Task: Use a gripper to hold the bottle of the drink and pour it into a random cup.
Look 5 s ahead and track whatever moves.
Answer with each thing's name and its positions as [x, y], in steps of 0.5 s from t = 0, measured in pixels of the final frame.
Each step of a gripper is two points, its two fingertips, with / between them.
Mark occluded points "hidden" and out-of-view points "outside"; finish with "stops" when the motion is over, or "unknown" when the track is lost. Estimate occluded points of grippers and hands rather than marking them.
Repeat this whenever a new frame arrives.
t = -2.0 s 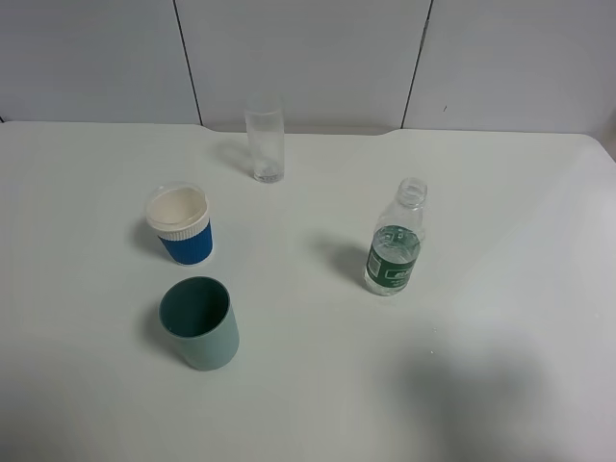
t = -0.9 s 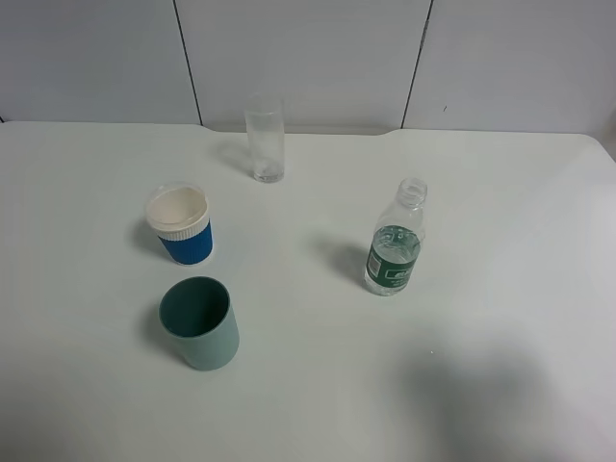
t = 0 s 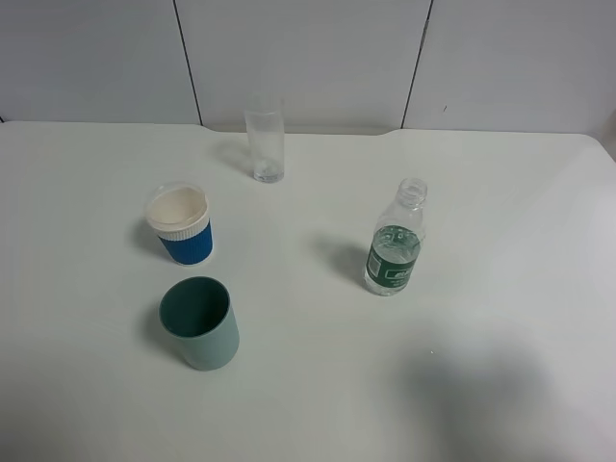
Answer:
black robot gripper: outside outside outside outside [575, 235]/[574, 219] [533, 246]/[530, 232] [508, 259]/[504, 246] [486, 274]/[491, 257] [466, 292]/[500, 252] [450, 307]/[498, 246] [403, 290]/[453, 237]

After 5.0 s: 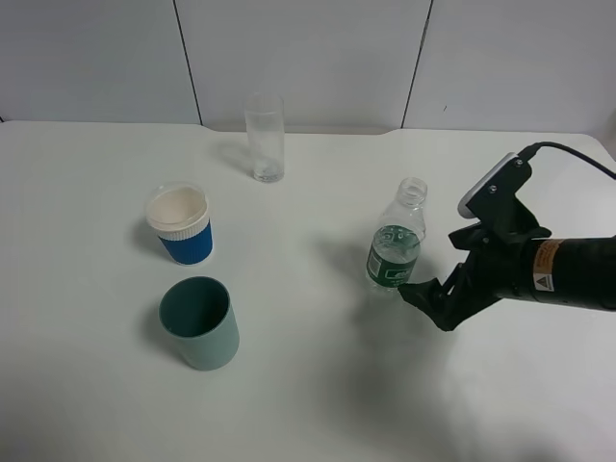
clear plastic bottle with green label: [396, 241] [396, 241] [396, 241] [397, 240] [397, 237] [401, 233] [402, 230] [407, 216] [414, 188] [400, 149] [360, 105]
black robot gripper: [399, 289]/[449, 236] [390, 317]/[429, 255] [384, 294]/[424, 235] [387, 275]/[429, 216] [376, 279]/[413, 225] [374, 269]/[405, 225] [375, 263]/[401, 227] [376, 247]/[405, 212] [381, 222]/[411, 186] [372, 188]/[402, 154] [335, 149]/[368, 116]

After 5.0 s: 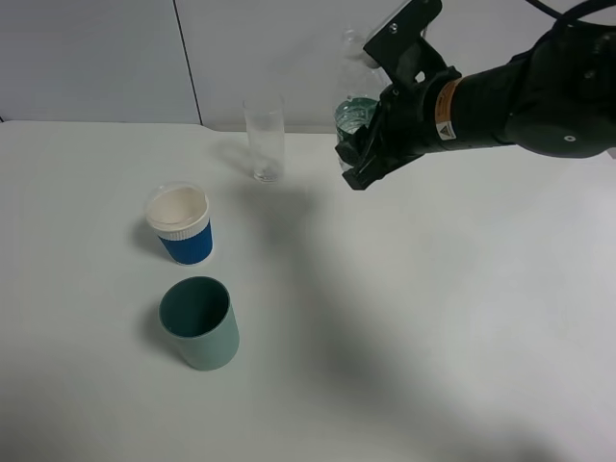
clear plastic bottle with green label: [362, 104] [339, 113] [317, 123] [299, 126] [273, 124] [255, 127] [247, 126] [235, 119] [238, 123] hidden hidden
black robot gripper: [337, 149]/[370, 115] [315, 150]/[349, 117] [293, 151]/[328, 119] [276, 153]/[312, 119] [249, 151]/[286, 116] [233, 154]/[268, 116] [229, 153]/[261, 112] [221, 147]/[249, 104] [225, 149]/[251, 106] [222, 153]/[241, 108] [226, 150]/[239, 104]

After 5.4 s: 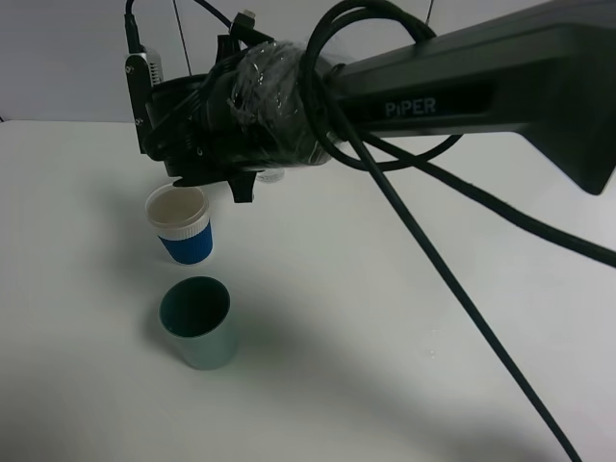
black robot gripper: [229, 148]/[239, 101] [228, 146]/[232, 99] [231, 145]/[230, 98] [233, 143]/[228, 96] [235, 142]/[227, 96] [238, 142]/[225, 95] [240, 141]/[224, 94] [241, 140]/[223, 94] [248, 135]/[229, 90] [252, 130]/[233, 84] [254, 126]/[234, 81]

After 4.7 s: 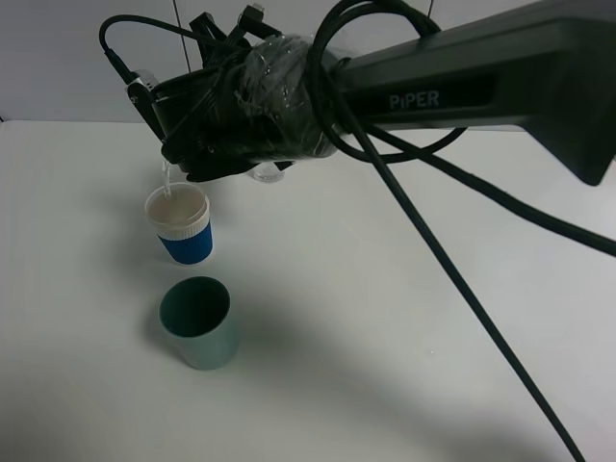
clear plastic bottle with green label: hidden hidden hidden hidden hidden [244, 79] [243, 77] [242, 75] [241, 74] [239, 72] [237, 70]
black robot gripper: [254, 127]/[235, 82] [254, 125]/[233, 81] [255, 120]/[234, 76] [255, 117]/[233, 72] [255, 113]/[232, 69] [255, 110]/[232, 66] [254, 107]/[230, 64] [253, 105]/[229, 61] [253, 103]/[228, 60] [252, 100]/[224, 58] [250, 97]/[220, 57]

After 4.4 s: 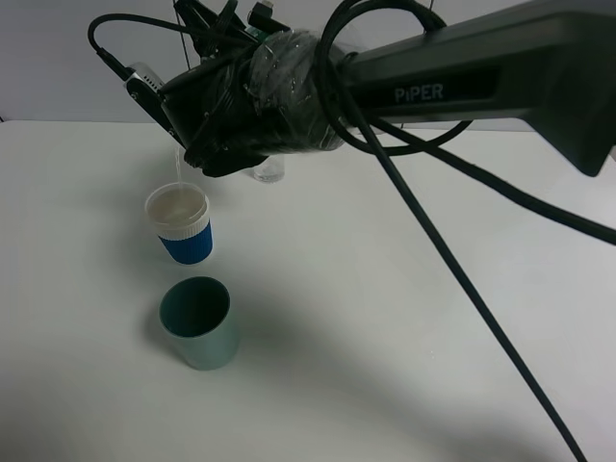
clear plastic bottle with green label: [240, 72] [237, 70] [235, 68] [228, 66] [218, 63] [217, 61] [217, 51] hidden hidden [253, 27] [263, 22]
black robot gripper: [252, 101]/[225, 59] [250, 98]/[221, 57] [249, 95]/[217, 55] [244, 92]/[210, 54] [237, 88]/[197, 53] [235, 86]/[195, 51] [230, 77]/[203, 36] [233, 64]/[246, 19] [231, 65]/[256, 25] [230, 67]/[264, 33] [233, 63]/[274, 31]

